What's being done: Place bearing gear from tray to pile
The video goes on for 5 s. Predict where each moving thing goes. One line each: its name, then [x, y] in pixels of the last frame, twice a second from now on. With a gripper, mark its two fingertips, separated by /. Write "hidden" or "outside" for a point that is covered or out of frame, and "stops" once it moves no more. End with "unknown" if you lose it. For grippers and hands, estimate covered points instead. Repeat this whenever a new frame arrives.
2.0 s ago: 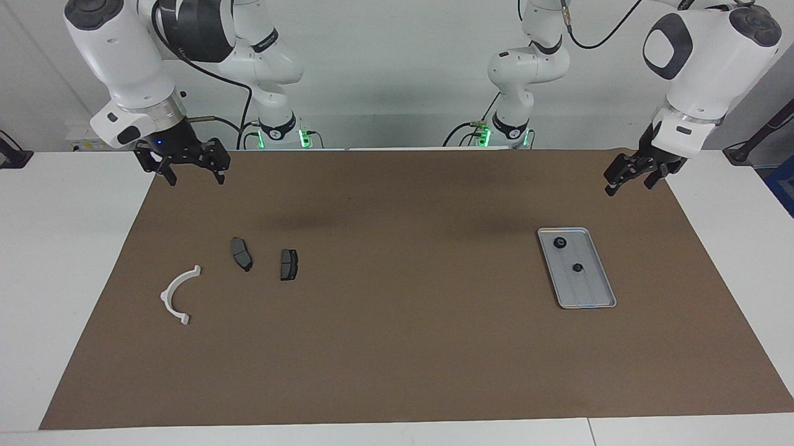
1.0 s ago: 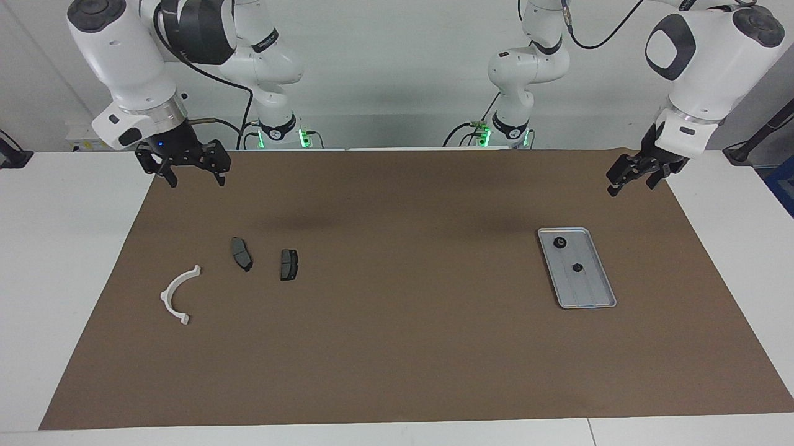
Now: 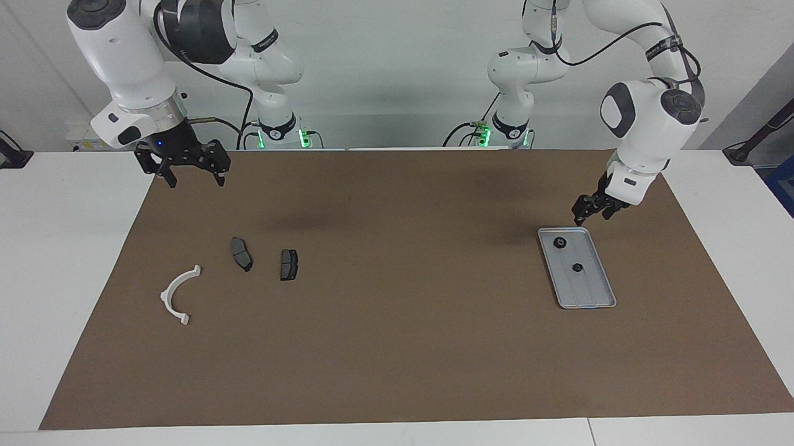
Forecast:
larger black bearing gear: [560, 243] [560, 243] [560, 243] [560, 243] [560, 243] [557, 243] [543, 243] [473, 252] [446, 266] [438, 269] [438, 269]
robot's left gripper: [576, 225]/[601, 218] [561, 232]/[581, 226] [549, 244]/[568, 238] [550, 244]/[569, 238] [551, 246]/[568, 240] [555, 245]/[565, 242] [543, 246]/[552, 241] [475, 256]/[484, 249] [438, 276]/[447, 269] stops
robot's right gripper: [175, 185]/[220, 184] [180, 198]/[223, 197] [192, 255]/[233, 252] [201, 270]/[242, 267] [200, 271]/[241, 267] [194, 273]/[236, 269] [195, 273]/[236, 269] [194, 274]/[236, 270] [191, 275]/[233, 270] [203, 275]/[245, 269] [260, 268]/[302, 261]

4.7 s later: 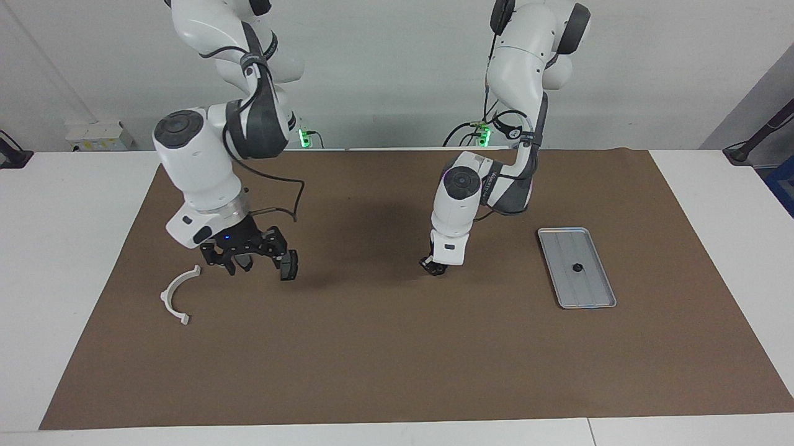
robot's left gripper: [435, 274]/[444, 268] [433, 276]/[451, 262] [469, 272]/[494, 252] [541, 263]/[569, 249] [573, 265]/[596, 256] [575, 267]/[593, 261] [574, 269]/[592, 262] stops
robot's right gripper: [236, 272]/[278, 266] [268, 266]/[310, 260] [272, 259]/[313, 252] [340, 238]/[380, 233] [394, 246]/[430, 241] [416, 245]/[450, 241] [421, 255]/[455, 250] [422, 261]/[455, 256] [428, 262]/[461, 256] [424, 269]/[456, 263] [426, 271]/[452, 267]

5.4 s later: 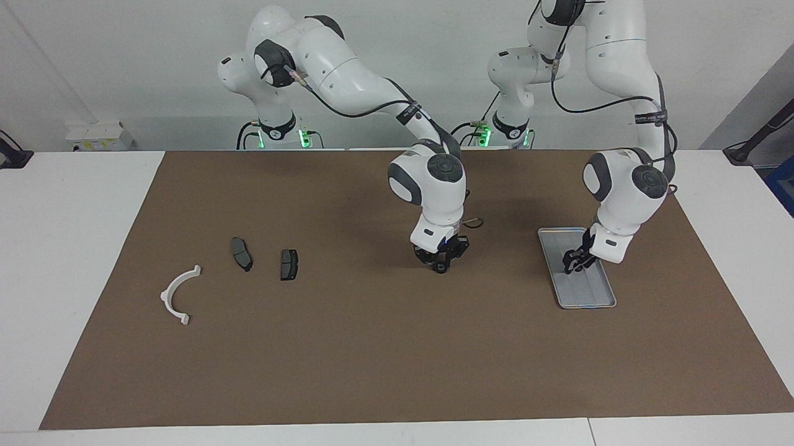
larger black bearing gear: [440, 268] [426, 272] [353, 289] [264, 292] [225, 285] [218, 288] [213, 289] [213, 291] [216, 294] stops
smaller black bearing gear: [577, 268] [576, 268] [574, 268] [558, 268] [497, 269] [440, 272] stops
robot's left gripper: [570, 271]/[587, 265] [571, 272]/[587, 266] [575, 271]/[582, 268] [563, 271]/[570, 267] [499, 272]/[505, 268] [442, 276]/[448, 271] [444, 278]/[449, 273] [441, 277]/[447, 272] [445, 281]/[467, 261] [524, 247]/[548, 225] [591, 193]/[621, 177]
robot's right gripper: [435, 269]/[447, 267] [424, 272]/[437, 270] [344, 291]/[360, 289] [247, 289]/[264, 285] [215, 286]/[231, 282] [212, 287]/[227, 284] [203, 290]/[218, 286] [206, 292]/[221, 288] [209, 295]/[223, 291] [207, 298]/[228, 292] [218, 295]/[256, 287]

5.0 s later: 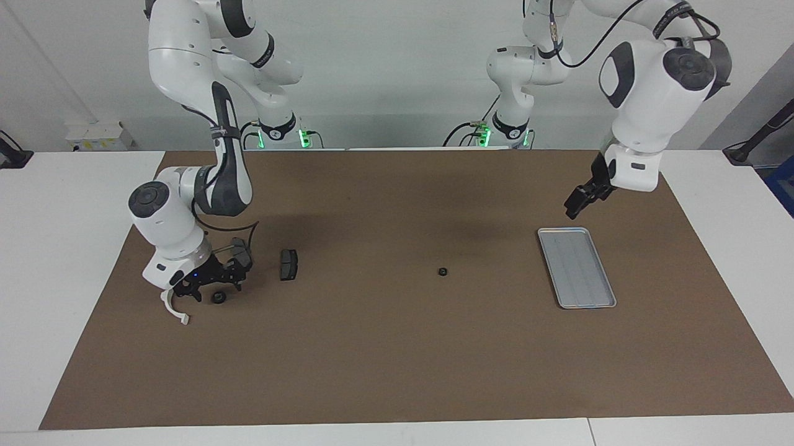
smaller black bearing gear: [443, 271] [443, 271] [443, 271] [443, 271] [443, 271] [443, 271] [443, 271] [444, 272] [408, 278] [269, 297] [235, 295]
robot's left gripper: [590, 195]/[620, 179] [610, 171]/[645, 161] [617, 178]/[653, 170] [616, 187]/[652, 179] [623, 184]/[659, 176] [618, 183]/[654, 176] stops
robot's right gripper: [216, 296]/[254, 287] [306, 258]/[347, 254] [395, 239]/[432, 235] [413, 257]/[448, 253] [427, 264]/[461, 259] [430, 271]/[463, 266] [437, 275]/[463, 270] [445, 276]/[453, 274] [395, 288]/[404, 287] [262, 299]/[273, 297] [230, 297]/[240, 294]

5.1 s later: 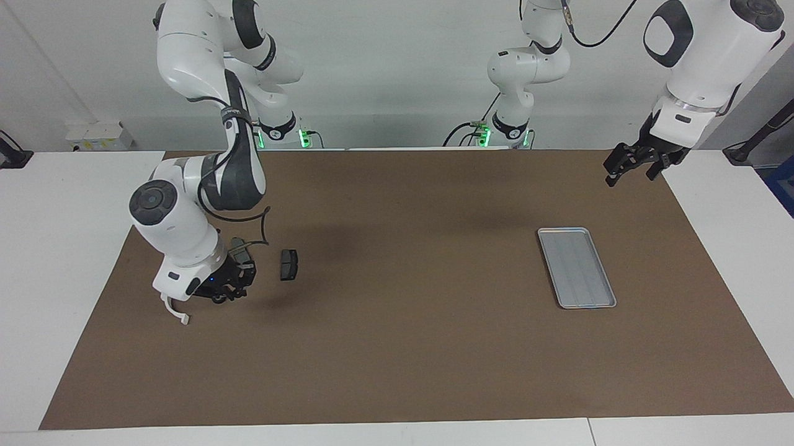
smaller black bearing gear: [233, 295] [249, 290] stops
robot's right gripper: [233, 297]/[243, 294] [247, 293]/[257, 289] [250, 292]/[259, 289] [252, 290]/[260, 287] [252, 292]/[262, 289] [235, 296]/[269, 285] [217, 294]/[256, 283] [198, 242]/[242, 235] [186, 207]/[230, 203] [184, 192]/[229, 191] [179, 186]/[225, 184]

